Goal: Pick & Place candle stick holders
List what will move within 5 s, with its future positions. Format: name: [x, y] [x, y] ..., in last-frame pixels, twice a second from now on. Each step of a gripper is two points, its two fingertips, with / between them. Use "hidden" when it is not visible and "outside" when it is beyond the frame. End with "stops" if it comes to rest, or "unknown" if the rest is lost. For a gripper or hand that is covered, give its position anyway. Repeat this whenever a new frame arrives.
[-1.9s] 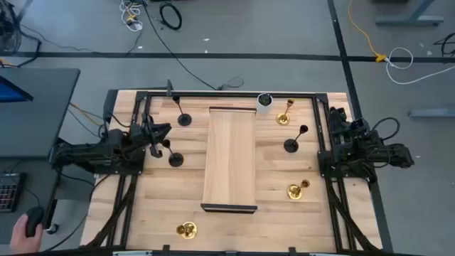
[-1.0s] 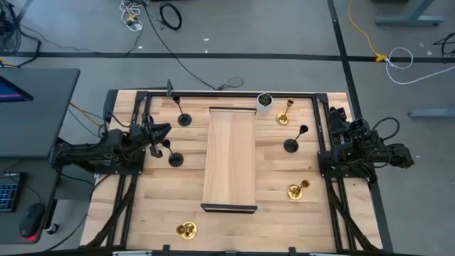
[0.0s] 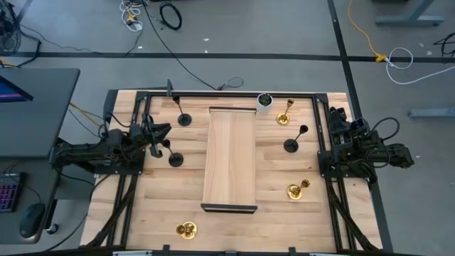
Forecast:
robot's right gripper: [331, 111]/[330, 108] [334, 102]/[334, 101] [323, 92]/[326, 90] [298, 91]/[301, 89] [282, 98]/[289, 92] [282, 105]/[292, 99] [285, 106]/[296, 99] [282, 107]/[292, 101] [283, 106]/[292, 100] [284, 105]/[289, 102] [285, 104]/[288, 102]

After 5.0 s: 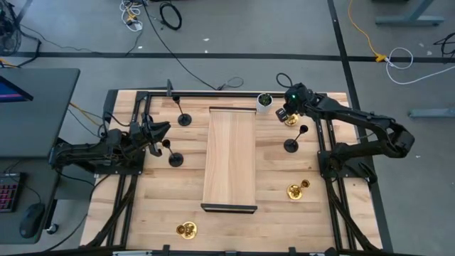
gold candlestick holder: [290, 114] [292, 107] [268, 108] [246, 111] [234, 114] [232, 116] stops
robot's right gripper: [285, 104]/[288, 102] [286, 94]/[289, 92] [271, 97]/[273, 94] [237, 103]/[240, 100] [229, 107]/[231, 103] [228, 110]/[230, 107] [227, 108]/[229, 104] [228, 109]/[229, 106] stops

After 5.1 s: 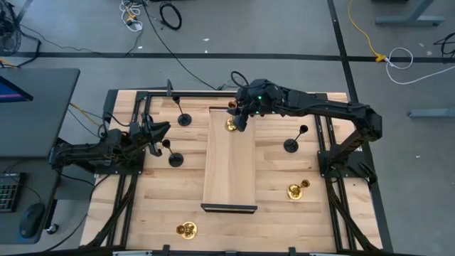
robot's right gripper: [227, 111]/[230, 105] [230, 108]/[233, 101] [232, 110]/[235, 103] [231, 110]/[234, 103] [231, 112]/[235, 103] [241, 112]/[246, 102] [273, 122]/[279, 112] [295, 145]/[302, 136] [303, 181]/[309, 173] [307, 191]/[313, 182] [302, 193]/[308, 185]

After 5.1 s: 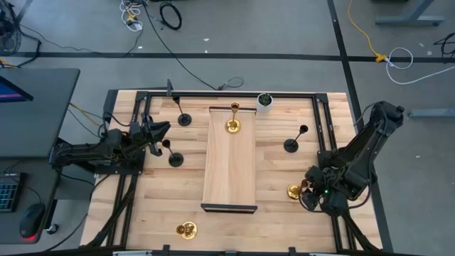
gold candlestick holder: [297, 190] [297, 190] [296, 190] hidden [181, 117] stops
robot's left gripper: [171, 122]/[171, 124] [171, 122]/[171, 124] [171, 122]/[171, 124] [171, 122]/[171, 124] [171, 122]/[171, 124] [168, 117]/[169, 119] [162, 113]/[164, 114] [156, 106]/[164, 111] [164, 107]/[173, 111] [175, 106]/[183, 113] [179, 105]/[187, 111]
robot's right gripper: [301, 193]/[307, 186] [295, 191]/[300, 183] [294, 189]/[296, 187] [294, 187]/[294, 187] [293, 186]/[293, 186] [289, 181]/[289, 181] [287, 176]/[287, 176] stops

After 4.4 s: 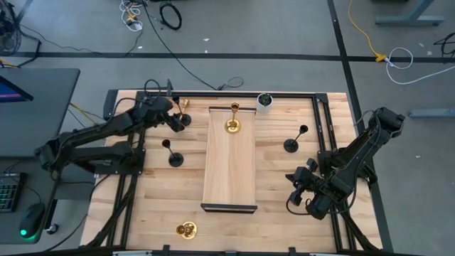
black candlestick holder: [182, 112] [182, 112] [182, 112] [183, 112] [182, 110] [188, 123] [206, 156] [217, 177] [227, 187] [229, 188] [230, 190]
robot's left gripper: [174, 107]/[181, 113] [179, 104]/[187, 111] [184, 106]/[185, 107] [185, 107]/[185, 107] [182, 103]/[182, 104] [183, 105]/[184, 105] [205, 145]/[205, 145] [216, 168]/[216, 168] [232, 184]/[232, 184] [234, 185]/[234, 186] [235, 186]/[235, 187]

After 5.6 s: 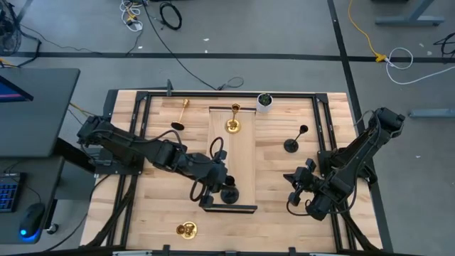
robot's left gripper: [235, 186]/[234, 188] [237, 182]/[235, 190] [238, 180]/[235, 191] [228, 175]/[225, 188] [198, 132]/[202, 143] [174, 100]/[182, 105] [175, 102]/[183, 105] [176, 109]/[184, 112] stops

